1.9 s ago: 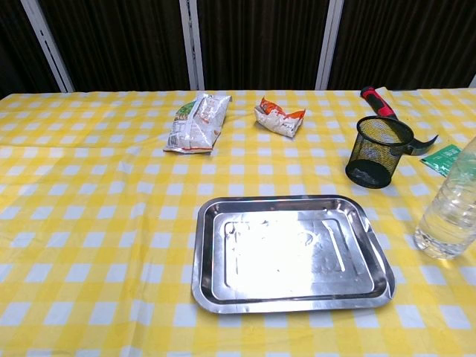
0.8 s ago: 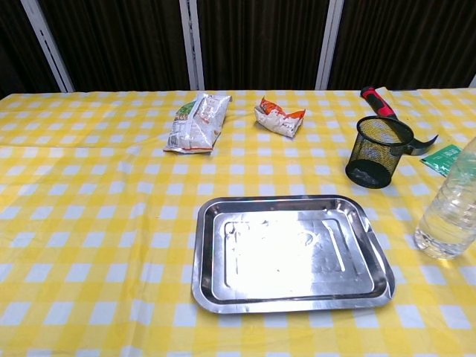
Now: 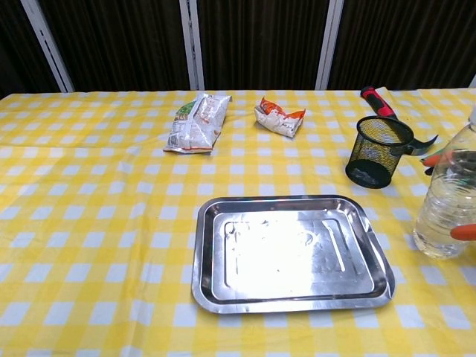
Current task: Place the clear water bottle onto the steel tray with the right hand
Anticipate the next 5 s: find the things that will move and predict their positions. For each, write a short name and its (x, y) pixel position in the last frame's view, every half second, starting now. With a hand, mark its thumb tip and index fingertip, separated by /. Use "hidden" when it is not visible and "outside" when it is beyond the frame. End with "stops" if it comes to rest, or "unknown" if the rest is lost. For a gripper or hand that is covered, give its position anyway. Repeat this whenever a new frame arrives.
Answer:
clear water bottle: (458, 190) (451, 193) (439, 157) (392, 126) (384, 92) (416, 30) (380, 148) (409, 80) (425, 57) (391, 107) (302, 134)
right robot hand: (451, 233)/(422, 162) (416, 196)/(419, 176) (401, 158)/(403, 144) (341, 134)/(345, 118) (332, 97)/(335, 82) (367, 15)/(370, 1) (334, 144)/(336, 134) (363, 62)/(364, 51) (376, 36)/(377, 26) (342, 99)/(343, 88) (242, 135)/(251, 120)

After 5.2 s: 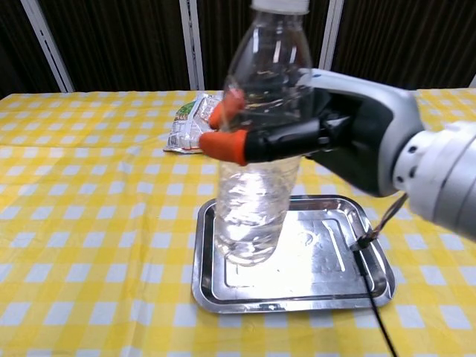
clear water bottle: (263, 138) (351, 129) (442, 133) (357, 143) (287, 149) (418, 128) (416, 130) (317, 149) (303, 171) (321, 181) (323, 195)
right robot hand: (199, 142)/(210, 124) (298, 134)/(305, 120) (407, 128)/(407, 113) (304, 154)/(308, 138) (232, 160)/(241, 142) (369, 133)/(373, 120) (368, 138)/(370, 123) (269, 155)/(274, 140) (259, 172)/(267, 157) (279, 177)/(287, 163) (285, 205)/(284, 167)

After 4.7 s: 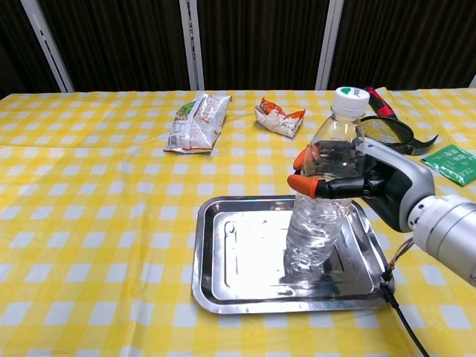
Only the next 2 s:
clear water bottle: (328, 187) (320, 200) (324, 199) stops
right robot hand: (288, 180)/(295, 167) (283, 222)/(277, 167) (331, 221)/(323, 150) outside outside

